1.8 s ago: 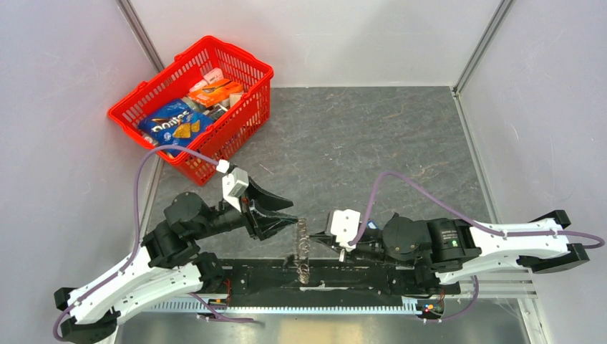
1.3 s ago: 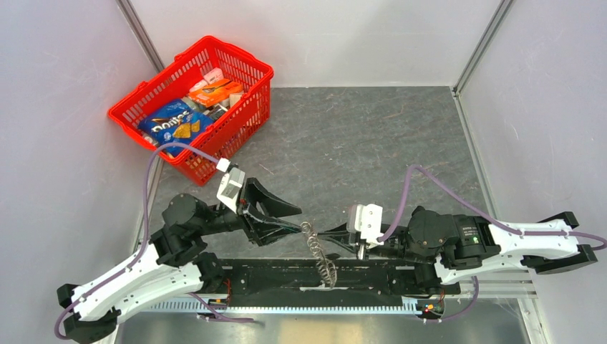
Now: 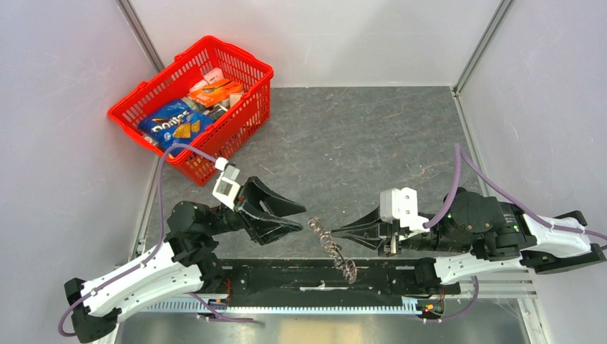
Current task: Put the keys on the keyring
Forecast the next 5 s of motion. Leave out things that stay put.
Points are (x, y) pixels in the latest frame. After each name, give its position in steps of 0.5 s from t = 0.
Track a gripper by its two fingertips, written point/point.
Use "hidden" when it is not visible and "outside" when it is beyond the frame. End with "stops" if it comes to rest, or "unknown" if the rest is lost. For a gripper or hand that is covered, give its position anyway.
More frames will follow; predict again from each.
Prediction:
metal disc with keyrings: (332, 250) (330, 249) (327, 247) (326, 241) (331, 205) (335, 188) (334, 205) (334, 216) stops
key with black tag: (337, 249) (333, 255) (329, 258) (322, 259) hidden hidden hidden (363, 213) hidden (363, 213) (363, 213)
robot's left gripper: (306, 208)/(303, 224) (307, 207)/(303, 223) (310, 206)/(306, 221) (310, 207)/(306, 222) (292, 203)/(292, 217) (290, 206)/(292, 219) (290, 205)/(293, 218) (292, 202)/(296, 215) (300, 202)/(305, 213) (306, 199)/(312, 210) (308, 197)/(314, 208)
robot's right gripper: (330, 231)/(330, 231) (330, 231)/(330, 231) (330, 231)/(330, 231) (331, 226)/(331, 226) (333, 178)/(333, 178) (313, 185)/(313, 185) (305, 190)/(316, 182) (319, 203)/(332, 195) (336, 222)/(350, 218) (337, 214)/(351, 211) (322, 198)/(332, 196)

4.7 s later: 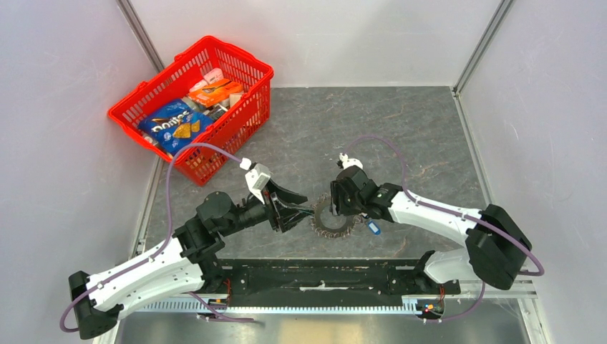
robot's right gripper: (331, 209)/(344, 207) (321, 198)/(330, 197) (316, 201)/(322, 200) (314, 204)/(319, 202) (314, 209)/(320, 207) (307, 206)/(316, 202) (302, 198)/(313, 194) (309, 189)/(318, 186) (310, 196)/(316, 194) stops

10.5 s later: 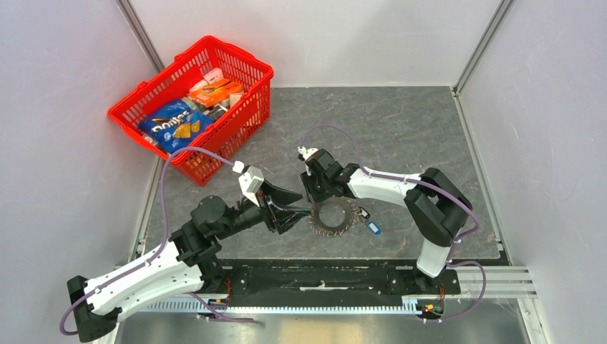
robot's left gripper: (303, 196)/(310, 209) (303, 196)/(310, 209) (303, 196)/(311, 209) (303, 196)/(310, 209) (297, 196)/(304, 209) (256, 182)/(268, 189) (251, 183)/(265, 189) stops

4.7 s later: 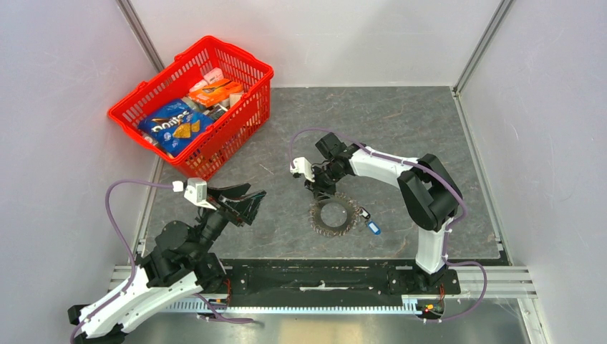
metal disc with keyrings: (334, 215) (334, 215) (332, 213) (323, 205) (320, 217) (317, 230) (317, 236) (321, 242) (329, 248) (327, 248) (323, 245)
key with black tag: (363, 213) (363, 213) (361, 212) (349, 208) (337, 224) (325, 239) (327, 242) (313, 246) (324, 248) (332, 245) (328, 241)
robot's left gripper: (251, 183)/(264, 190) (251, 184)/(265, 190) (251, 183)/(265, 190) (254, 184)/(267, 191) (275, 182)/(287, 195) (300, 194)/(310, 208) (297, 193)/(305, 210) (309, 203)/(311, 219) (316, 213)/(316, 225) (317, 220)/(317, 223) (315, 222)/(315, 222)
robot's right gripper: (315, 201)/(314, 197) (315, 202)/(314, 200) (315, 202)/(315, 202) (310, 186)/(310, 186) (306, 200)/(306, 200) (314, 215)/(314, 215) (316, 218)/(316, 218) stops

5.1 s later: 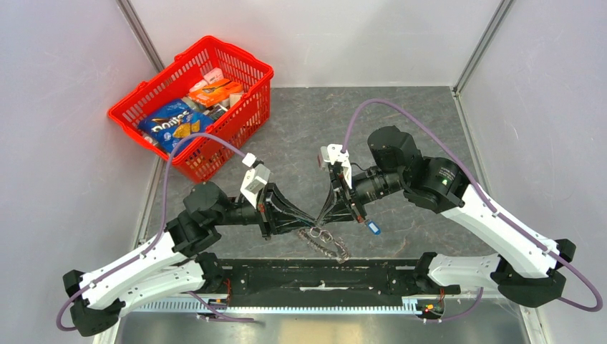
metal disc with keyrings: (322, 244) (321, 247) (318, 247) (314, 247) (309, 248) (303, 248) (296, 250) (297, 252) (300, 249) (297, 252) (295, 255)
key with blue tag: (370, 226) (370, 226) (370, 226) (370, 226) (370, 226) (370, 226) (370, 226) (372, 227) (368, 212) (359, 198) (353, 196)
key with black tag: (327, 240) (303, 243) (305, 248) (299, 249) (293, 249) (289, 254) (294, 260) (299, 259) (302, 255) (296, 259) (293, 263)
robot's left gripper: (315, 222)/(315, 222) (312, 224)/(312, 224) (308, 226)/(308, 226) (303, 223)/(303, 223) (301, 225)/(301, 225) (301, 226)/(301, 226) (301, 227)/(301, 227) (299, 226)/(299, 226) (298, 227)/(298, 227) (298, 227)/(298, 227) (302, 223)/(302, 223)
robot's right gripper: (317, 221)/(317, 221) (318, 220)/(317, 213) (325, 196)/(334, 178) (353, 209)/(369, 207) (362, 214)/(374, 216) (363, 214)/(375, 217) (367, 217)/(376, 220) (369, 220)/(371, 221) (371, 217)/(371, 217) (361, 191)/(361, 191) (353, 193)/(353, 193)

